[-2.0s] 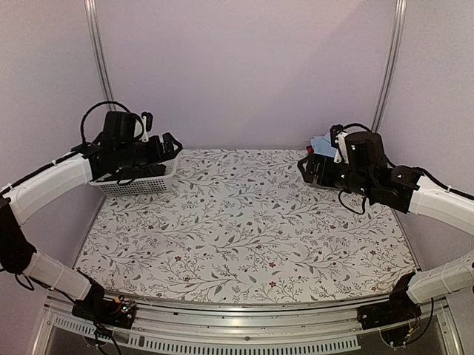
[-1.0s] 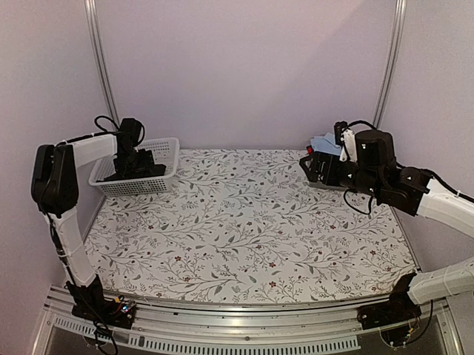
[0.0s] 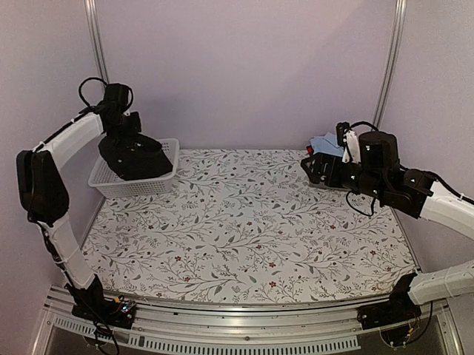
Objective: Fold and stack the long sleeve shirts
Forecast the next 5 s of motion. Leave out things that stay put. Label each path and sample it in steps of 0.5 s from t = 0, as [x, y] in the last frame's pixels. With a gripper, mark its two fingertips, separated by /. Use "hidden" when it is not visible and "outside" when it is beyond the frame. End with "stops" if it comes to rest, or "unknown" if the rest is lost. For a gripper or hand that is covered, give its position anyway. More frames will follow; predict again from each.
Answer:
black pinstriped long sleeve shirt: [135, 157] [198, 133] [237, 214] [245, 238] [244, 239] [244, 239] [242, 242] [242, 240] [246, 234] [254, 234] [254, 233]
robot's left gripper: [131, 130]/[133, 130] [181, 49]/[182, 48] [221, 106]/[223, 106] [226, 186]/[234, 187] [192, 190]/[218, 192] [188, 216]/[213, 215] [200, 232]/[216, 230] [232, 219]/[234, 219] [245, 190]/[246, 190] [212, 175]/[231, 174] [201, 213]/[214, 211]
robot's right gripper: [302, 162]/[328, 167] [299, 164]/[326, 168] [298, 164]/[324, 168] [289, 183]/[315, 184] [270, 207]/[295, 204] [262, 220]/[277, 217] [262, 226]/[265, 225] [263, 245]/[263, 245] [267, 236]/[267, 236] [273, 228]/[288, 228] [264, 220]/[279, 220]

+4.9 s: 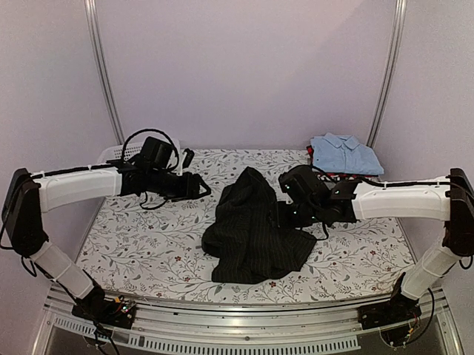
black pinstriped long sleeve shirt: [254, 233] [254, 233] [254, 233] [254, 231] [250, 224] [247, 200] [250, 202] stops
robot's left gripper: [196, 195]/[211, 193] [217, 240]/[231, 239] [234, 253]/[247, 255] [233, 254]/[233, 254] [206, 221]/[206, 221] [163, 180]/[163, 180] [157, 176]/[158, 176] [161, 177]/[175, 175] [190, 220]/[209, 218] [216, 231]/[234, 231] [219, 231]/[222, 231]
robot's right gripper: [267, 218]/[284, 217] [256, 234]/[270, 234] [258, 249]/[272, 248] [253, 244]/[260, 244] [271, 216]/[271, 216] [342, 181]/[342, 181] [359, 181]/[360, 181] [340, 175]/[358, 177] [289, 217]/[313, 211] [276, 240]/[299, 232] [273, 246]/[291, 240]

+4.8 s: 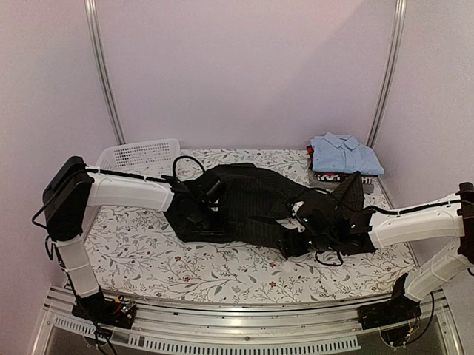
black pinstriped long sleeve shirt: [253, 204] [252, 204] [249, 202] [244, 201] [243, 202] [243, 202] [243, 202] [243, 203] [240, 211] [235, 224] [234, 229]
robot's left gripper: [218, 231]/[227, 231] [211, 225]/[212, 225] [138, 178]/[138, 178] [135, 187]/[143, 185] [166, 206]/[180, 204] [205, 225]/[222, 226] [207, 233]/[222, 235] [210, 228]/[210, 228] [172, 204]/[172, 204] [163, 242]/[164, 242] [168, 214]/[178, 211]
robot's right gripper: [275, 243]/[296, 236] [275, 235]/[275, 234] [275, 216]/[275, 216] [276, 202]/[276, 202] [272, 198]/[272, 198] [273, 203]/[273, 203] [273, 202]/[273, 202] [275, 199]/[276, 199] [280, 210]/[280, 210] [275, 269]/[276, 269] [268, 223]/[286, 221]

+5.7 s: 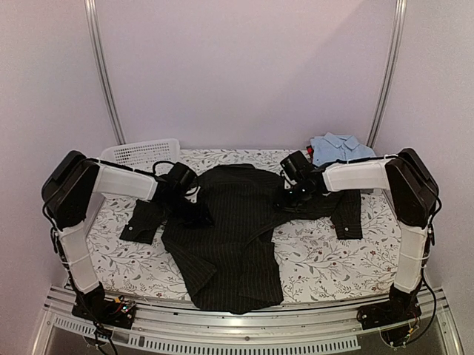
robot's left gripper: [204, 226]/[213, 224] [211, 212]/[219, 209] [208, 203]/[218, 200] [220, 232]/[231, 233] [209, 258]/[224, 264] [202, 262]/[214, 267] [183, 269]/[186, 270] [173, 274]/[175, 274] [168, 277]/[170, 277] [160, 282]/[161, 281] [152, 282]/[155, 281]
robot's right gripper: [275, 206]/[283, 207] [294, 200]/[301, 202] [293, 188]/[304, 189] [245, 208]/[259, 205] [240, 231]/[254, 227] [242, 244]/[259, 240] [236, 269]/[253, 265] [241, 280]/[256, 276] [255, 275]/[255, 275] [304, 282]/[304, 282] [310, 294]/[316, 294]

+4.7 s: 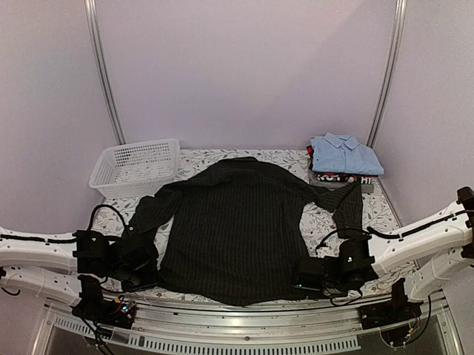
robot's left gripper: [156, 283]/[157, 283] [142, 281]/[156, 276] [168, 250]/[180, 246] [167, 270]/[176, 267] [156, 275]/[166, 271] [174, 231]/[186, 227] [204, 194]/[216, 193] [214, 181]/[225, 180] [216, 180]/[226, 178] stops
robot's right gripper: [316, 289]/[316, 289] [304, 287]/[323, 287] [291, 247]/[303, 249] [288, 269]/[297, 270] [293, 270]/[307, 272] [331, 214]/[345, 222] [355, 223]/[367, 232] [358, 227]/[368, 236] [359, 228]/[365, 234] [358, 224]/[367, 232] [362, 225]/[362, 225]

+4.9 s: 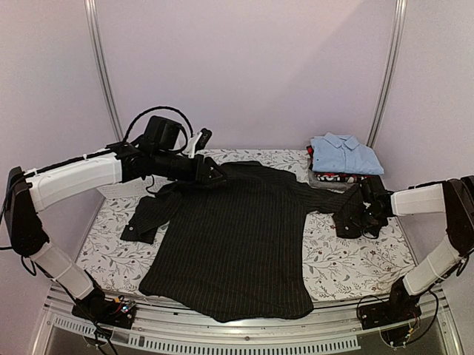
robot's left gripper: [216, 178]/[226, 177] [213, 175]/[222, 173] [206, 176]/[216, 174] [210, 193]/[220, 191] [227, 213]/[238, 213] [227, 213]/[238, 213] [233, 212]/[243, 213] [234, 211]/[247, 214] [235, 208]/[251, 212] [243, 204]/[244, 205] [239, 161]/[239, 161]
robot's right gripper: [360, 225]/[360, 225] [370, 170]/[370, 170] [277, 182]/[279, 182] [265, 205]/[282, 202] [279, 205]/[293, 206] [277, 213]/[284, 213] [264, 209]/[264, 209] [243, 201]/[243, 201] [242, 199]/[242, 199] [244, 195]/[253, 202] [285, 197]/[299, 204]

